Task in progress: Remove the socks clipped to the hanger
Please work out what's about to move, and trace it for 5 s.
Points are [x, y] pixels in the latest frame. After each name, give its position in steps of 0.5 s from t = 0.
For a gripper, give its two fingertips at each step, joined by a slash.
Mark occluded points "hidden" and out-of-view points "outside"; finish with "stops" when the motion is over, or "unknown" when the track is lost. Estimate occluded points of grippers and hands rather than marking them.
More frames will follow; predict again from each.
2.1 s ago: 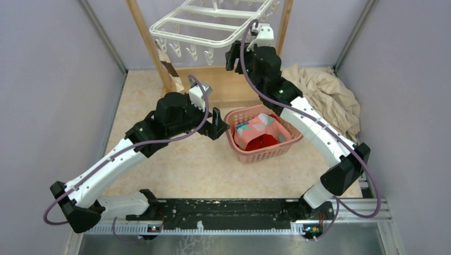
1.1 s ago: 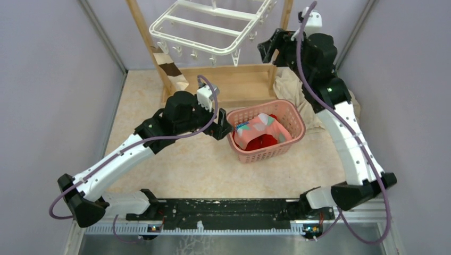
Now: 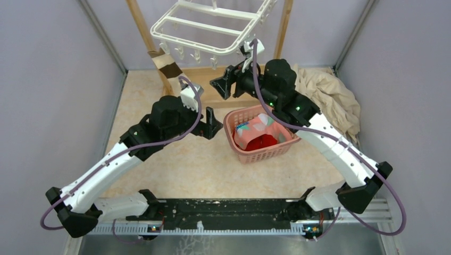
brown and beige striped sock: [172, 73] [173, 73] [172, 73] [173, 73] [176, 75] [192, 81] [208, 86] [216, 89] [212, 93] [207, 90] [214, 93]
robot's right gripper: [210, 81]/[223, 72] [205, 64]/[220, 57] [201, 64]/[215, 58] [207, 55]/[216, 52] [217, 49]/[225, 46] [242, 37]/[249, 36] [259, 31]/[266, 31] [265, 27]/[273, 28] [259, 36]/[273, 37] [261, 54]/[276, 56] [260, 61]/[274, 63]

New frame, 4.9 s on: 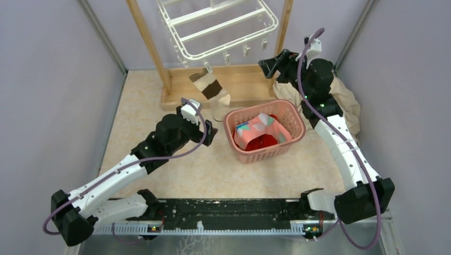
robot's left gripper: [199, 119]/[217, 129] [199, 119]/[217, 128] [197, 114]/[216, 120] [198, 104]/[217, 111] [202, 103]/[218, 108] [207, 103]/[220, 108] [216, 104]/[218, 104] [215, 104]/[215, 104] [211, 111]/[211, 111] [220, 114]/[220, 114] [234, 113]/[234, 113]
robot's right gripper: [260, 61]/[275, 63] [259, 64]/[273, 65] [256, 75]/[270, 75] [256, 78]/[270, 78] [256, 82]/[270, 81] [256, 84]/[270, 84] [256, 84]/[270, 84] stops

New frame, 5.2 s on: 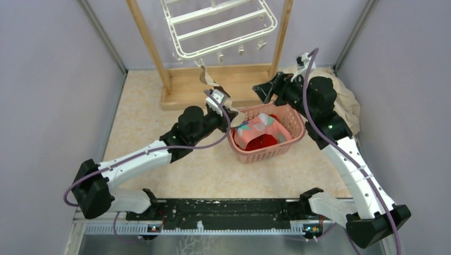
brown and beige striped sock: [223, 97] [226, 95] [228, 93] [229, 92] [231, 92] [239, 91] hidden hidden hidden hidden hidden
robot's left gripper: [238, 112]/[238, 112] [246, 112]/[246, 112] [251, 113]/[251, 113] [252, 112]/[252, 112] [251, 112]/[251, 112] [257, 110]/[257, 110] [262, 111]/[262, 111] [256, 113]/[256, 113] stops
robot's right gripper: [254, 87]/[268, 85] [257, 87]/[271, 86] [258, 86]/[273, 85] [258, 86]/[273, 85] [257, 83]/[272, 81] [240, 67]/[255, 63] [216, 67]/[232, 58] [213, 72]/[230, 62] [209, 73]/[226, 62] [207, 70]/[223, 60] [212, 68]/[226, 60]

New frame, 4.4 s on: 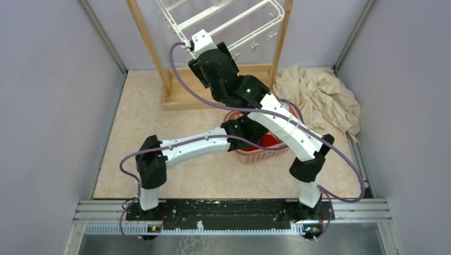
brown and beige striped sock: hidden hidden hidden hidden [233, 92] [228, 94] [223, 95] [220, 92] [240, 88] hidden hidden
robot's left gripper: [255, 114]/[255, 114] [255, 113]/[255, 113] [255, 113]/[255, 113] [254, 113]/[254, 113] [250, 112]/[252, 114] [236, 107]/[250, 119] [217, 95]/[239, 106] [216, 84]/[237, 94] [241, 81]/[241, 81] [245, 84]/[245, 84] [247, 82]/[247, 82]
robot's right gripper: [208, 70]/[224, 60] [210, 69]/[226, 60] [215, 65]/[224, 60] [217, 63]/[223, 59] [216, 63]/[219, 61] [216, 62]/[219, 61] [218, 62]/[220, 60] [218, 62]/[220, 61] [218, 62]/[221, 61] [223, 60]/[233, 56] [214, 69]/[222, 62]

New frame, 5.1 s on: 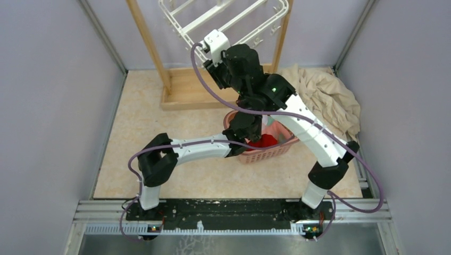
brown and beige striped sock: hidden hidden hidden hidden hidden [250, 101] [252, 100] [254, 109] [257, 118] [258, 125] [258, 126]
robot's left gripper: [247, 83]/[247, 83] [246, 83]/[246, 83] [245, 83]/[245, 83] [246, 86]/[246, 86] [246, 86]/[246, 86] [247, 86]/[247, 86] [255, 80]/[255, 80] [278, 93]/[278, 93] [276, 94]/[276, 94] [264, 100]/[264, 100] [261, 109]/[269, 116]
robot's right gripper: [215, 71]/[223, 64] [223, 67]/[232, 59] [220, 69]/[228, 61] [222, 63]/[225, 60] [220, 63]/[224, 60] [221, 69]/[241, 57] [246, 69]/[273, 61] [264, 64]/[292, 61] [275, 54]/[306, 54] [267, 49]/[299, 47] [266, 62]/[295, 60]

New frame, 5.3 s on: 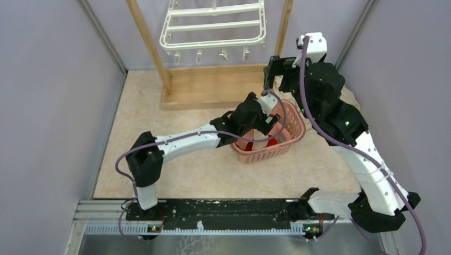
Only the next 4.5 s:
brown and beige striped sock: [257, 127] [256, 125] [256, 125] [256, 125] [256, 125] [255, 117] [256, 113] stops
pink plastic basket: [266, 131] [266, 131] [264, 131] [264, 131] [264, 131] [263, 123] [264, 119] stops
pink patterned sock: [262, 130] [262, 130] [262, 130] [262, 130] [262, 130] [261, 122] [261, 118] stops
red sock: [261, 139] [261, 139] [261, 139] [261, 139] [261, 139] [260, 130] [261, 126] stops
robot's left gripper: [257, 106]/[273, 120] [250, 96]/[268, 111] [195, 75]/[218, 84] [159, 88]/[182, 91] [160, 110]/[181, 109] [158, 112]/[178, 110] [158, 120]/[177, 120] stops
robot's right gripper: [266, 67]/[295, 64] [264, 66]/[293, 62] [265, 65]/[293, 61] [286, 75]/[311, 77] [296, 114]/[319, 119] [298, 112]/[318, 119] [300, 109]/[320, 117] [311, 105]/[333, 113] [319, 121]/[340, 132] [306, 125]/[326, 132]

